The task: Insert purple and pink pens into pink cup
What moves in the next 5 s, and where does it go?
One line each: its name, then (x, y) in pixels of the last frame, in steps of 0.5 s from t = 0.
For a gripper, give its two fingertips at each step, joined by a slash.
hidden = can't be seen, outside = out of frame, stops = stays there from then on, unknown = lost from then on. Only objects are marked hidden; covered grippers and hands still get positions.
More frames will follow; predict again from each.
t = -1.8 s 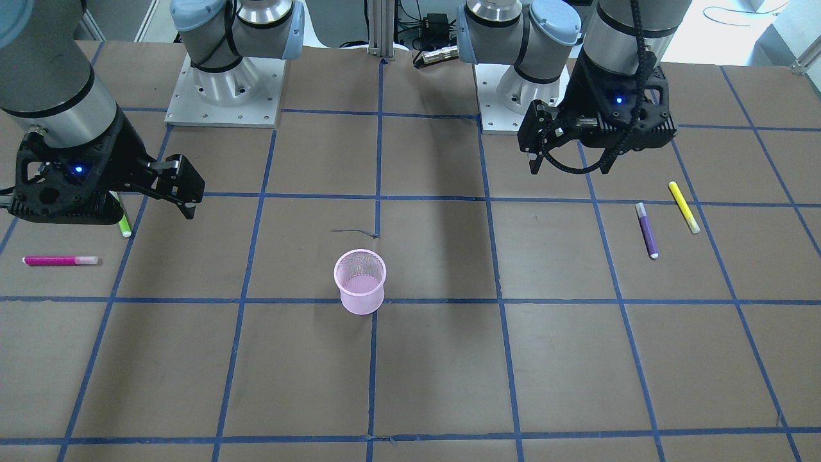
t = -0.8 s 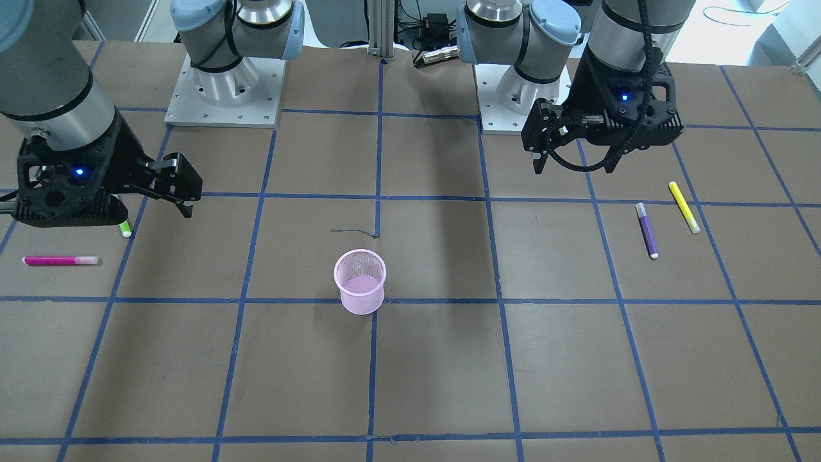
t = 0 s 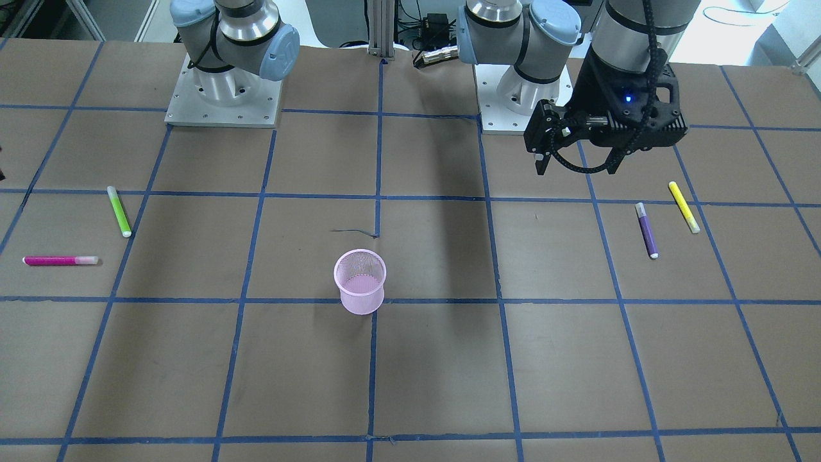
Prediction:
pink pen: (62, 261) (62, 261) (62, 261) (62, 261) (62, 261) (62, 261) (62, 261) (61, 256) (59, 248) (97, 246) (149, 246)
robot's left gripper: (605, 171)/(541, 172) (604, 171)/(541, 172) (603, 171)/(540, 172) (603, 171)/(540, 172) (605, 170)/(542, 170) (607, 171)/(543, 172) (664, 202)/(607, 203) (693, 233)/(647, 231) (694, 243)/(653, 241) (685, 251)/(647, 250) (680, 253)/(643, 251)
robot's right gripper: (2, 176)/outside outside outside outside (25, 232)/(18, 268) (35, 235)/(28, 267) (45, 237)/(40, 264) (44, 243)/(41, 259) (40, 246)/(38, 253) (2, 231)/outside (26, 225)/(20, 234)

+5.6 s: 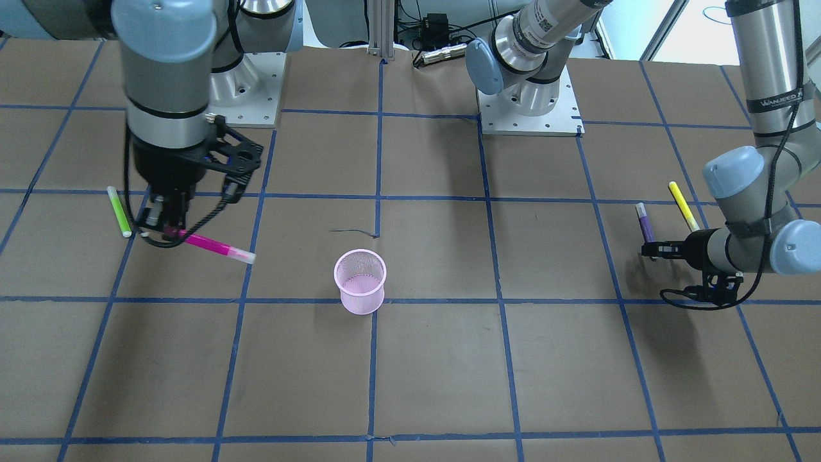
pink pen: (216, 246) (257, 251) (299, 256) (332, 260) (340, 265) (349, 270) (355, 273) stops
purple pen: (647, 231) (648, 231) (650, 231) (649, 230) (638, 228) (627, 226) (601, 228) (522, 242) (442, 257) (378, 269) (373, 274)
robot's left gripper: (668, 251)/(642, 250) (658, 249)/(644, 249) (654, 249)/(647, 249) (663, 251)/(656, 250) (670, 247)/(662, 246) (661, 242)/(652, 240) (612, 248)/(602, 246) (506, 273)/(495, 272) (420, 278)/(408, 278) (388, 276)/(377, 277) (384, 281)/(373, 282)
robot's right gripper: (174, 228)/(169, 237) (284, 234)/(281, 242) (308, 247)/(305, 255) (308, 243)/(305, 251) (317, 250)/(313, 261) (318, 242)/(305, 279) (246, 230)/(201, 262) (210, 194)/(142, 203) (213, 186)/(141, 186) (211, 193)/(139, 193) (213, 195)/(141, 195)

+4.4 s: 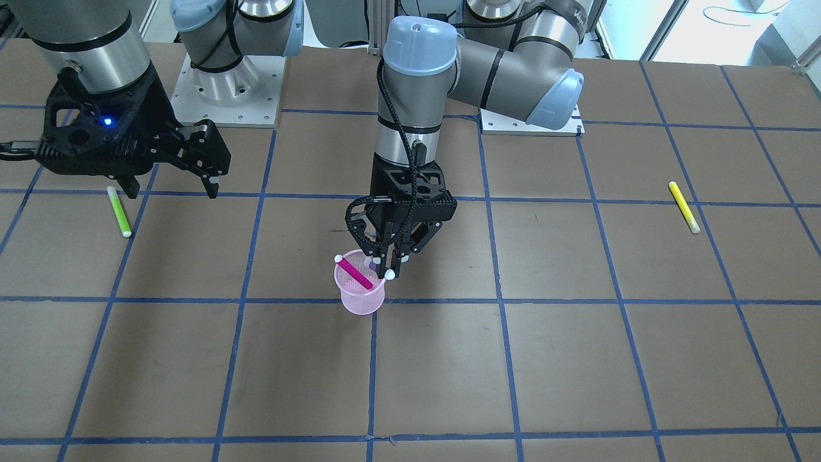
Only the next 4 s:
purple pen: (378, 268) (374, 273) (370, 278) (366, 282) stops
robot's left gripper: (392, 275)/(381, 276) (384, 281)/(373, 282) (382, 278)/(371, 279) (399, 274)/(356, 277) (465, 264)/(409, 265) (571, 191)/(510, 191) (599, 150)/(536, 149) (602, 154)/(538, 152) (609, 166)/(545, 163)

